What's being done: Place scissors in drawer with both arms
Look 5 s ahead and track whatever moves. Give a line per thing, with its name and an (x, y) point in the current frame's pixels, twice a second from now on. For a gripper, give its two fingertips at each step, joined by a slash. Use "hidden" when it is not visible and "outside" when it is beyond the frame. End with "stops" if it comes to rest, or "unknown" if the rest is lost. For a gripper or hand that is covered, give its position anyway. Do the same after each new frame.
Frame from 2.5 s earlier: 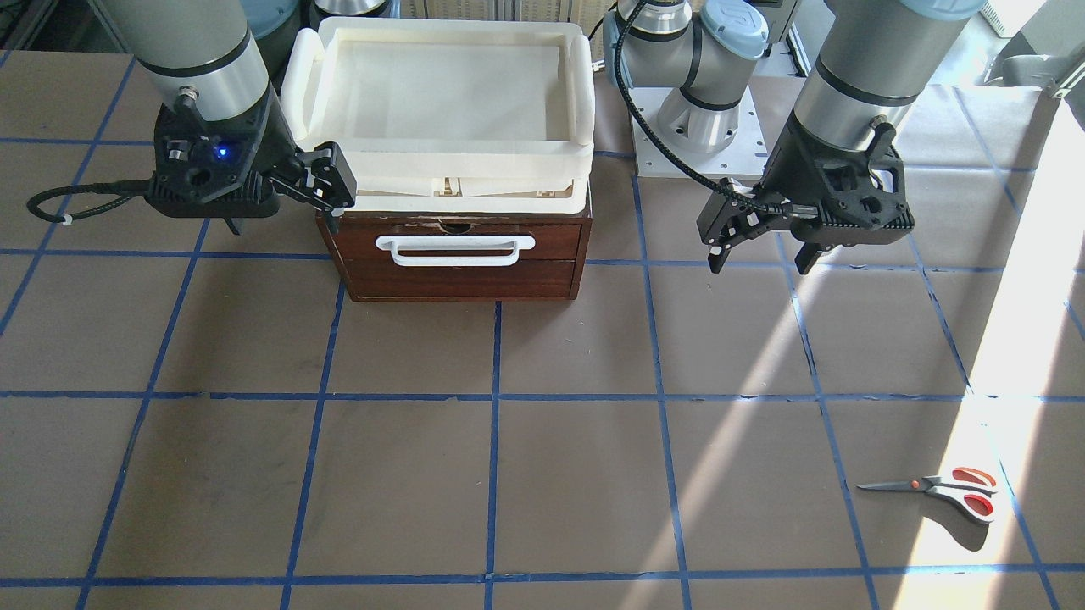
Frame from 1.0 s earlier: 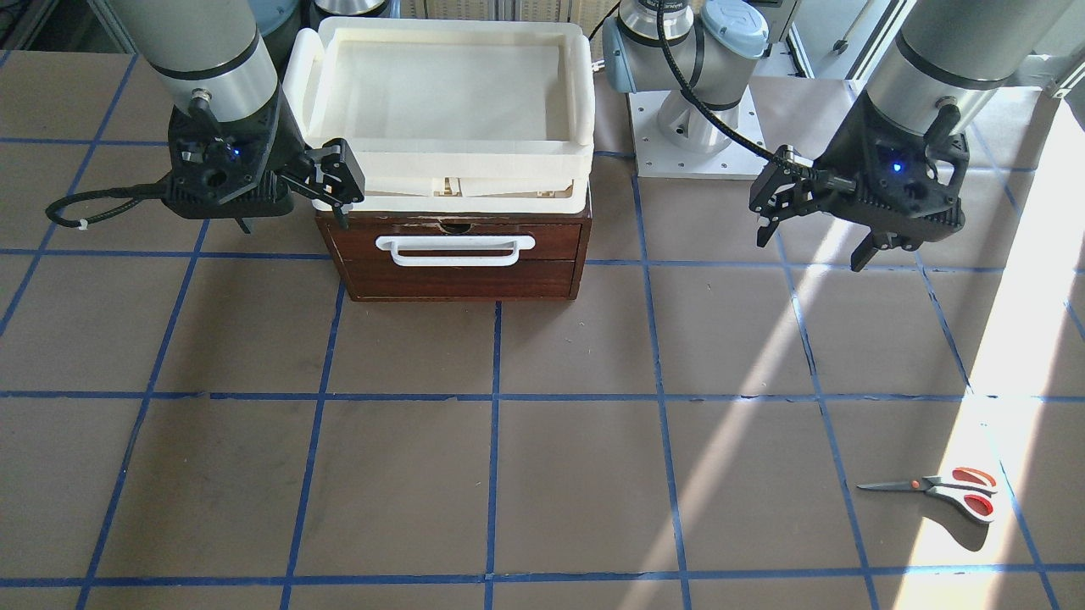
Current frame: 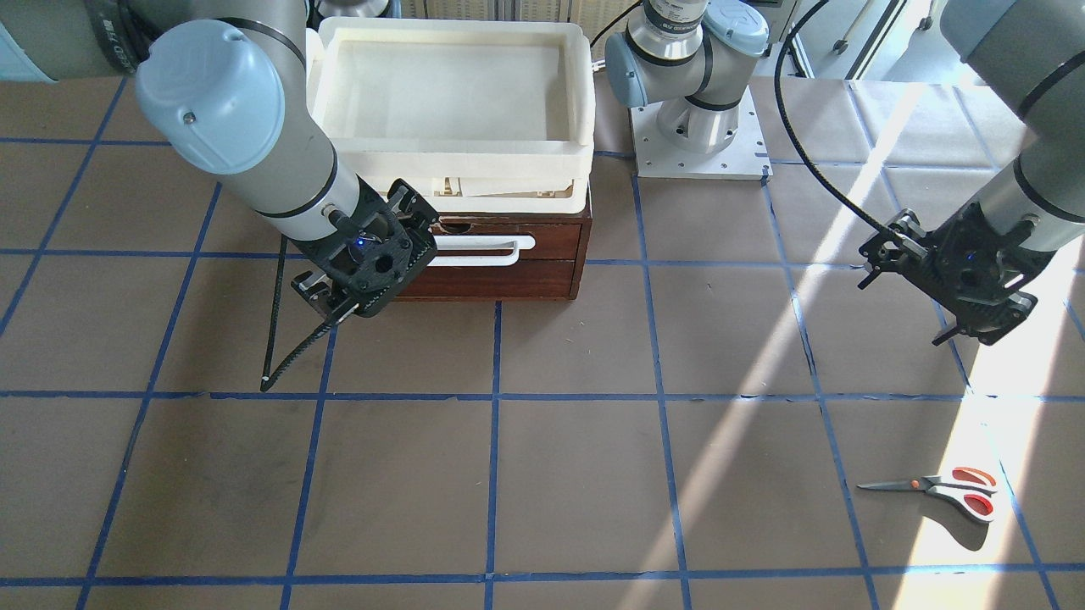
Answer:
orange-handled scissors: (943, 491) (943, 491) (943, 491) (943, 491) (943, 491) (943, 491) (943, 491) (946, 481) (948, 474) (951, 473) (945, 466)
robot's left gripper: (930, 338)/(862, 287) (973, 401)/(922, 340) (974, 457)/(941, 394) (956, 483)/(935, 422) (947, 494)/(929, 434) (940, 502)/(921, 443) (937, 508)/(918, 449) (931, 501)/(918, 457) (926, 483)/(925, 477) stops
robot's right gripper: (424, 249)/(367, 304) (428, 246)/(407, 315) (447, 259)/(451, 326) (444, 266)/(452, 323) (442, 257)/(450, 313) (446, 258)/(453, 314) (448, 253)/(454, 302) stops

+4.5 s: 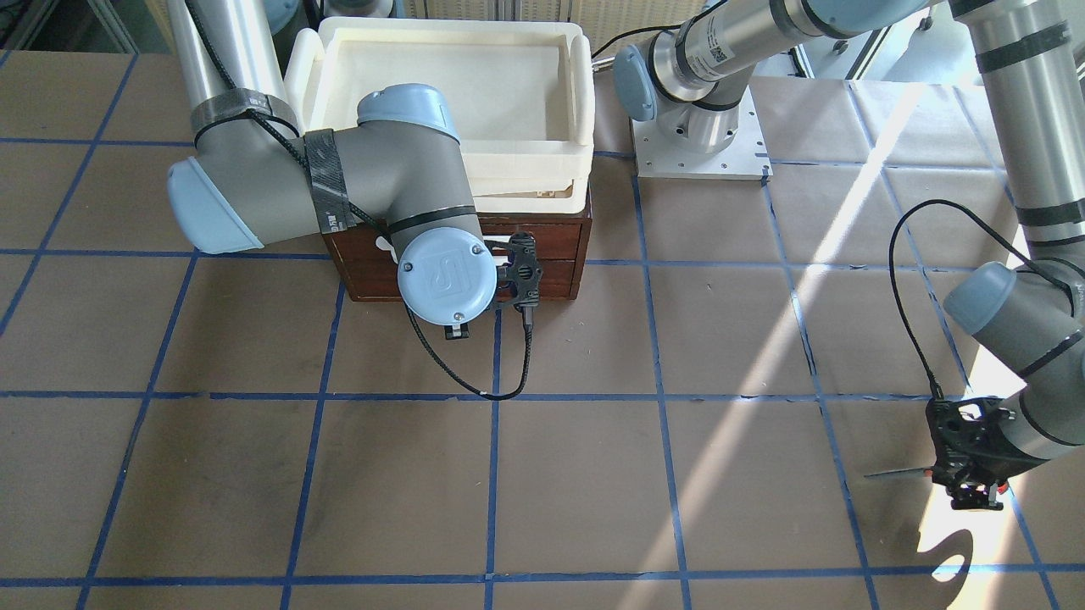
orange-handled scissors: (951, 473) (945, 465) (931, 457) (912, 447) (897, 439) (896, 439) (881, 437) (867, 435) (812, 414) (729, 380) (652, 349)
wooden drawer with white handle: (458, 210) (458, 214) (456, 226) (454, 242) (452, 260) (449, 284) (449, 292) (448, 301) stops
robot's left gripper: (930, 484)/(929, 479) (930, 479)/(928, 473) (905, 468)/(904, 461) (878, 456)/(877, 449) (874, 453)/(873, 447) (874, 453)/(872, 447) (874, 454)/(872, 447) (863, 452)/(862, 446) (806, 437)/(805, 431) (717, 401)/(716, 394) (606, 358)/(606, 352)
robot's right gripper: (449, 249)/(452, 296) (449, 253)/(452, 294) (449, 266)/(451, 290) (447, 290)/(449, 312) (443, 328)/(445, 350) (438, 360)/(439, 383) (436, 393)/(437, 419) (426, 388)/(427, 434) (370, 332)/(360, 409) (291, 220)/(239, 284) (272, 143)/(188, 178)

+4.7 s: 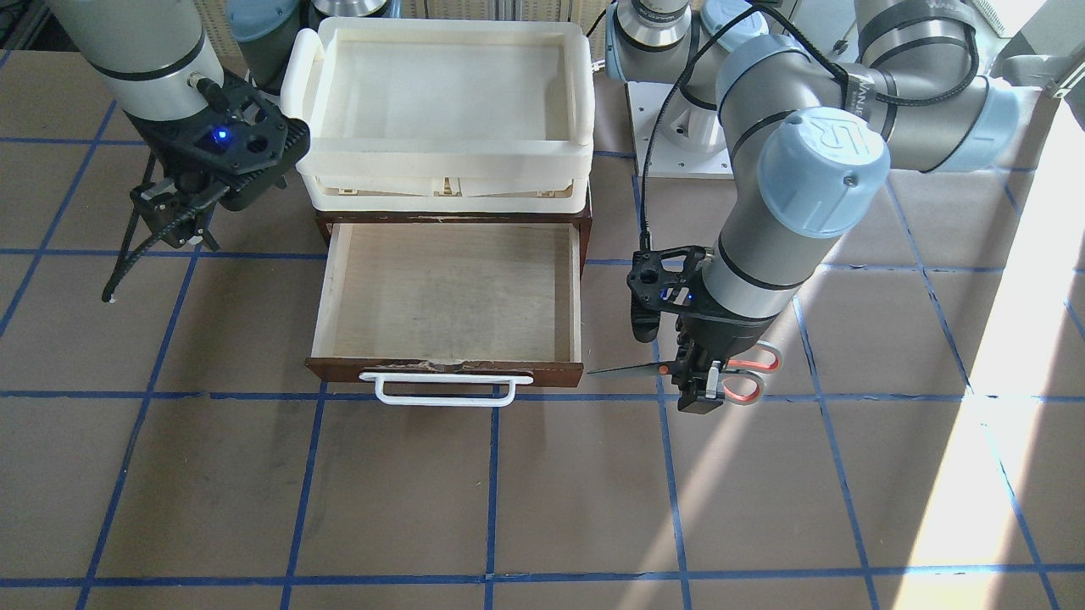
orange-handled scissors: (702, 369) (628, 339) (553, 309) (516, 301) (512, 314) (507, 326) stops
robot's left gripper: (677, 387)/(677, 380) (575, 345)/(575, 339) (518, 318)/(518, 312) (495, 303)/(495, 298) (492, 310)/(494, 290) (496, 318)/(496, 265) (524, 310)/(499, 259) (618, 305)/(550, 262) (732, 278)/(645, 261) (812, 252)/(728, 247) (816, 235)/(734, 233)
robot's right gripper: (277, 182)/(213, 239) (275, 138)/(185, 162) (284, 148)/(191, 151) (280, 168)/(184, 168) stops

